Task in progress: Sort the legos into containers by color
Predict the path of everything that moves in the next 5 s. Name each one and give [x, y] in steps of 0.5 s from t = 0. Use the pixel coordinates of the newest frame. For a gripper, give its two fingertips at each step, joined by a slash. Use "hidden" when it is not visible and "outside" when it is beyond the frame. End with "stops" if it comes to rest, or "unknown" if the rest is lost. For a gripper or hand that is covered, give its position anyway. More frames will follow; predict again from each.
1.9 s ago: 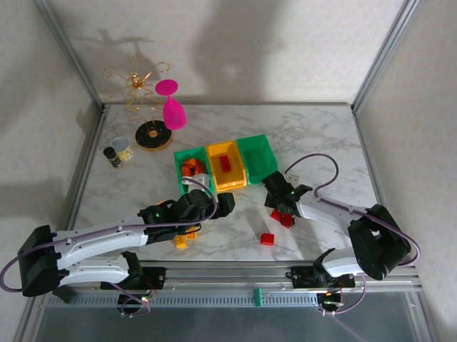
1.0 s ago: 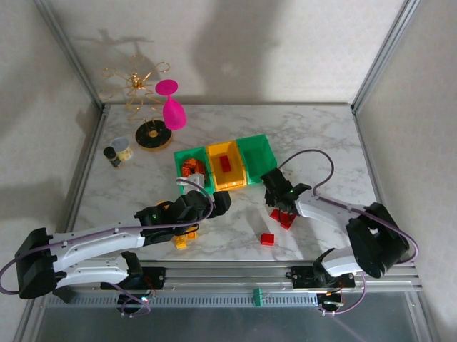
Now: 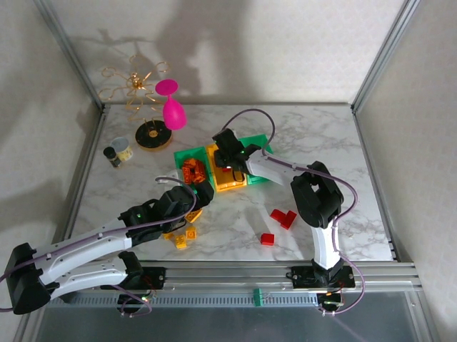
red lego brick: hidden [303, 204] [303, 204] hidden hidden hidden hidden [231, 174] stops
robot's left gripper: [185, 193]/[207, 184] [189, 195]/[212, 188] [208, 197]/[232, 195] [214, 199]/[237, 198] [214, 199]/[237, 199] [212, 199]/[235, 198] [196, 194]/[220, 189] [186, 196]/[208, 189] [188, 196]/[211, 189] [209, 200]/[233, 199] [215, 202]/[239, 203]
robot's right gripper: [220, 158]/[230, 156] [234, 155]/[250, 154] [289, 178]/[310, 187] [296, 200]/[311, 207] [297, 200]/[305, 204] [292, 190]/[298, 192] [242, 167]/[249, 167] [222, 167]/[233, 166] [227, 160]/[243, 159] [266, 182]/[286, 186] [283, 211]/[302, 218]

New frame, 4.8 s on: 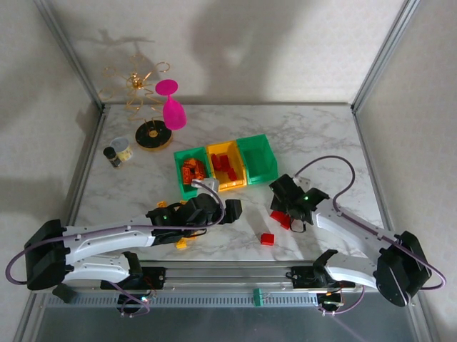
red lego brick: [288, 219] hidden hidden hidden hidden hidden [223, 158] stops
robot's left gripper: [215, 202]/[238, 202] [215, 202]/[239, 203] [215, 202]/[239, 203] [214, 201]/[238, 202] [202, 194]/[226, 192] [191, 194]/[214, 187] [190, 194]/[214, 187] [204, 197]/[227, 193] [215, 201]/[239, 200] [215, 201]/[239, 200] [213, 198]/[236, 197]
robot's right gripper: [280, 202]/[301, 209] [279, 218]/[296, 225] [278, 223]/[291, 227] [283, 221]/[291, 224] [264, 187]/[272, 188] [229, 160]/[236, 160] [222, 156]/[234, 155] [259, 184]/[277, 185] [271, 209]/[291, 213] [272, 211]/[285, 214] [269, 206]/[279, 207]

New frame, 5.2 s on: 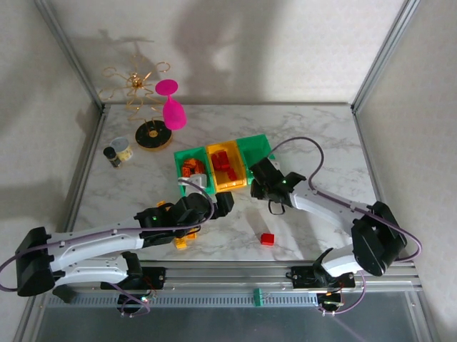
red lego brick: hidden hidden [229, 168] [229, 168] [229, 168] [229, 168] [229, 168] [229, 168] [229, 169] [228, 170] [224, 176]
robot's left gripper: [205, 196]/[229, 193] [188, 196]/[211, 190] [188, 197]/[211, 191] [201, 201]/[225, 198] [206, 209]/[230, 210] [203, 211]/[226, 211] [198, 209]/[222, 207] [193, 200]/[217, 196] [180, 191]/[204, 182] [175, 190]/[198, 181] [165, 196]/[187, 185]
robot's right gripper: [257, 189]/[267, 190] [227, 163]/[238, 162] [227, 163]/[241, 161] [253, 193]/[271, 193] [259, 230]/[279, 232] [257, 239]/[271, 240] [253, 229]/[264, 230] [248, 191]/[258, 192] [230, 164]/[240, 164] [218, 150]/[233, 148] [207, 196]/[225, 189]

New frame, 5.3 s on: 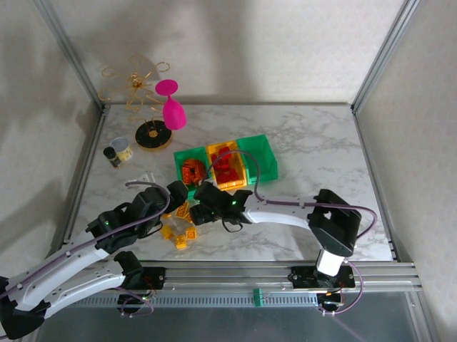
long yellow lego brick: [193, 213] hidden hidden hidden hidden hidden hidden [252, 155] stops
robot's left gripper: [159, 198]/[181, 185] [150, 198]/[171, 184] [150, 198]/[171, 184] [150, 198]/[171, 184] [150, 198]/[171, 183] [160, 194]/[181, 181] [169, 189]/[190, 178] [169, 188]/[190, 177] [159, 192]/[180, 179] [146, 197]/[167, 183] [139, 196]/[159, 182]
robot's right gripper: [196, 214]/[216, 207] [184, 222]/[207, 213] [198, 218]/[221, 212] [193, 213]/[215, 210] [204, 211]/[212, 210] [217, 189]/[224, 189] [249, 155]/[256, 156] [248, 150]/[262, 150] [220, 180]/[237, 175] [184, 217]/[200, 207] [169, 214]/[187, 204]

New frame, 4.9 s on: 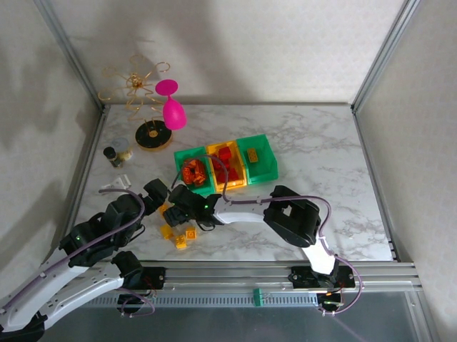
robot's left gripper: [139, 196]/[160, 182] [139, 196]/[160, 182] [139, 196]/[160, 182] [140, 196]/[161, 182] [156, 193]/[178, 180] [173, 187]/[195, 176] [174, 186]/[196, 175] [162, 188]/[184, 176] [142, 193]/[164, 178] [135, 194]/[156, 178] [133, 194]/[154, 178]
robot's right gripper: [169, 214]/[187, 204] [180, 213]/[193, 206] [180, 211]/[190, 205] [185, 213]/[191, 208] [226, 175]/[234, 174] [254, 154]/[262, 155] [249, 151]/[263, 151] [217, 181]/[234, 177] [181, 214]/[198, 205] [164, 218]/[179, 209] [162, 214]/[173, 207]

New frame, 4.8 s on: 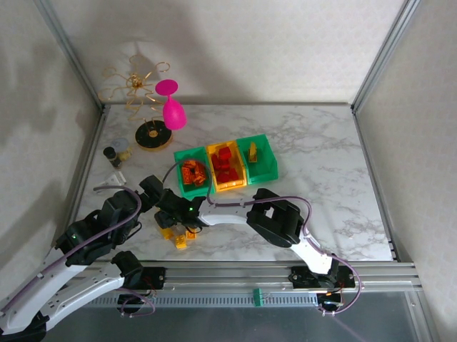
long yellow lego brick: hidden hidden hidden [185, 194] hidden hidden hidden [261, 161] stops
robot's left gripper: [134, 194]/[155, 178] [133, 194]/[154, 178] [133, 194]/[155, 178] [137, 190]/[158, 175] [165, 186]/[188, 175] [178, 181]/[201, 174] [174, 180]/[198, 172] [165, 190]/[189, 181] [154, 199]/[177, 187] [149, 200]/[172, 187] [148, 200]/[170, 186]
robot's right gripper: [161, 217]/[174, 209] [167, 212]/[176, 206] [171, 214]/[177, 209] [188, 202]/[194, 198] [245, 162]/[251, 162] [258, 157]/[267, 158] [246, 152]/[260, 152] [220, 186]/[237, 180] [200, 231]/[215, 217] [185, 235]/[201, 222] [180, 230]/[196, 219]

